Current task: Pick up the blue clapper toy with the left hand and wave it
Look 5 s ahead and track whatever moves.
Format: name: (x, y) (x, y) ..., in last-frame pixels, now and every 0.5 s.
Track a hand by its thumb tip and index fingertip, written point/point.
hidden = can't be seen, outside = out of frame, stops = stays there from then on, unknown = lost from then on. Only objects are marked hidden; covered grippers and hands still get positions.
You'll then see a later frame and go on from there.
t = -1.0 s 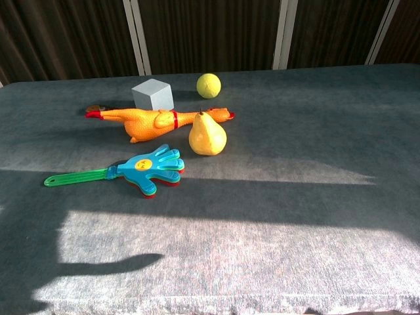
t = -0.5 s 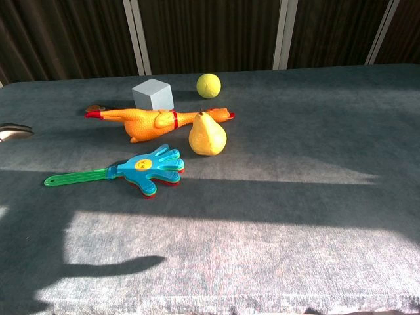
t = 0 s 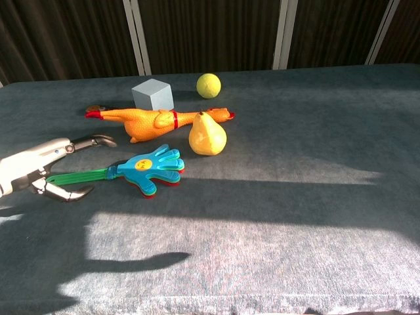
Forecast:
blue hand-shaped clapper toy: (130, 171) (130, 171) (129, 172) (127, 164) (116, 138) (18, 29) (1, 2) (87, 116) hidden hidden (87, 114)
left robot hand: (94, 187)/(117, 146) (106, 182)/(122, 159) (108, 181)/(116, 167) (106, 175)/(115, 160) (97, 155)/(103, 136) (12, 60)/(4, 43) (1, 47)/(0, 31) (60, 132)/(74, 112) outside outside (57, 131)/(70, 114)

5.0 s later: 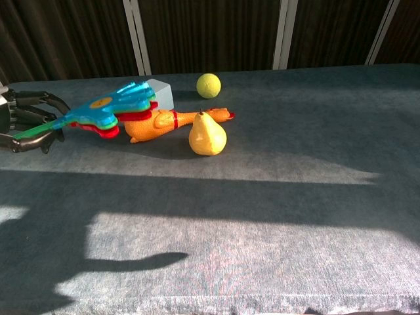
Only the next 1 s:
blue hand-shaped clapper toy: (87, 114) (104, 170) (116, 175)
left robot hand: (57, 131)/(70, 114) (75, 174)/(89, 159) (88, 174)/(106, 137)

